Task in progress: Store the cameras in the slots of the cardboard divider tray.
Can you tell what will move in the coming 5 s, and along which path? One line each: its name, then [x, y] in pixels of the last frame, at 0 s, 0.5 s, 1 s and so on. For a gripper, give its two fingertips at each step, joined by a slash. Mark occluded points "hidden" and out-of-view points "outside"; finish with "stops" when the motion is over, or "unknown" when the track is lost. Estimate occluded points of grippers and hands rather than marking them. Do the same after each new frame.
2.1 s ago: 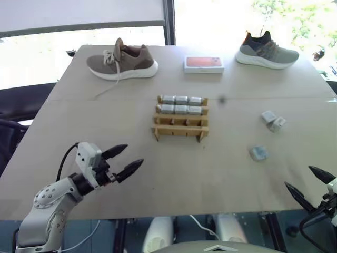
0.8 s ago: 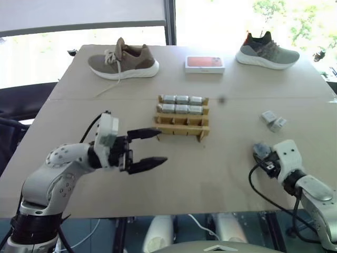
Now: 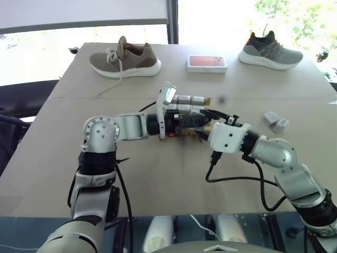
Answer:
small grey wrapped camera: [199, 122] [184, 109] [173, 108] [169, 114] [168, 115] [170, 115] [172, 114] [170, 114] [167, 114] [167, 113] [170, 108]
left gripper: [209, 120]/[210, 121] [192, 108]/[194, 110] [177, 107]/[180, 112] [173, 112]/[176, 119] [171, 113]/[175, 121] [173, 113]/[176, 120] [174, 113]/[177, 120] [172, 113]/[176, 120] [170, 113]/[174, 120] [170, 111]/[174, 118] [173, 106]/[177, 114]
right gripper: [194, 130]/[200, 110] [204, 129]/[215, 105] [216, 126]/[229, 99] [221, 126]/[233, 99] [224, 127]/[235, 100] [224, 128]/[236, 102] [225, 130]/[236, 103] [224, 130]/[236, 104] [223, 131]/[235, 104] [222, 131]/[234, 105] [221, 132]/[232, 106]

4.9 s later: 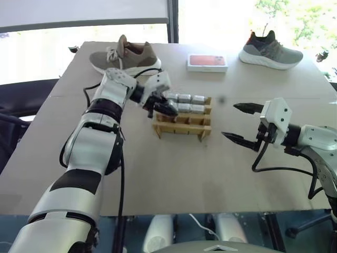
small grey wrapped camera: [171, 108] [168, 110] [165, 114] [164, 113] [168, 113] [164, 112] [166, 114] [166, 115] [166, 113] stops
left gripper: [174, 106]/[178, 113] [171, 109]/[175, 116] [168, 113]/[172, 120] [166, 112]/[170, 119] [171, 111]/[175, 118] [166, 111]/[170, 119] [177, 100]/[175, 120] [168, 102]/[174, 120] [170, 104]/[174, 118] [169, 106]/[173, 116] [170, 105]/[172, 115]
right gripper: [221, 132]/[233, 105] [218, 132]/[230, 106] [218, 133]/[230, 107] [217, 133]/[230, 108] [215, 135]/[226, 109] [212, 135]/[224, 110] [217, 140]/[227, 113] [227, 142]/[238, 116] [227, 141]/[240, 115] [228, 142]/[241, 116] [228, 142]/[242, 117]

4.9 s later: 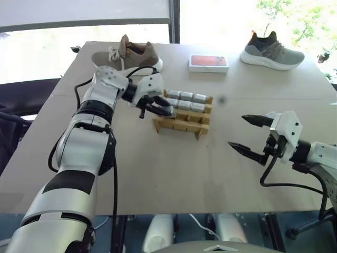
small grey wrapped camera: [168, 112] [165, 113] [165, 113] [165, 113] [165, 113] [165, 113] [164, 114] [162, 114] [161, 114] [162, 116] [163, 118]
small grey wrapped camera: hidden hidden hidden [278, 124] [279, 124] [283, 124] [245, 119] [208, 114] [175, 113] [177, 116] [179, 120]
left gripper: [171, 105]/[172, 114] [168, 107]/[171, 117] [166, 89]/[170, 103] [156, 109]/[162, 127] [163, 122]/[173, 145] [164, 125]/[174, 151] [153, 129]/[165, 154] [142, 134]/[156, 157] [132, 138]/[147, 161] stops
right gripper: [228, 142]/[241, 116] [229, 143]/[243, 118] [229, 142]/[244, 118] [253, 127]/[275, 111] [273, 122]/[290, 117] [277, 124]/[290, 122] [239, 121]/[251, 116] [201, 118]/[212, 110] [172, 118]/[179, 108] [177, 126]/[180, 111] [182, 134]/[181, 114]

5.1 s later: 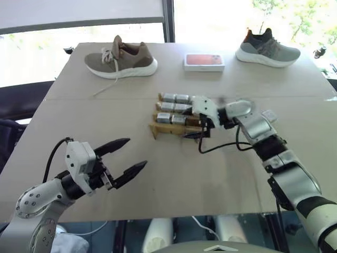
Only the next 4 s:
small grey wrapped camera: [269, 116] hidden [269, 116] [259, 116] [220, 115] [193, 116] [190, 117] [193, 118] [196, 119]
left gripper: [131, 139]/[147, 161] [141, 131]/[156, 155] [150, 128]/[163, 152] [153, 128]/[165, 151] [162, 115]/[174, 123] [175, 115]/[187, 119] [182, 114]/[192, 119] [189, 113]/[195, 119] [196, 112]/[198, 120]
right gripper: [181, 137]/[182, 113] [228, 112]/[244, 96] [254, 117]/[272, 111] [249, 120]/[264, 112] [217, 123]/[225, 108] [191, 126]/[198, 107] [197, 128]/[205, 108] [216, 129]/[228, 108] [235, 131]/[252, 108]

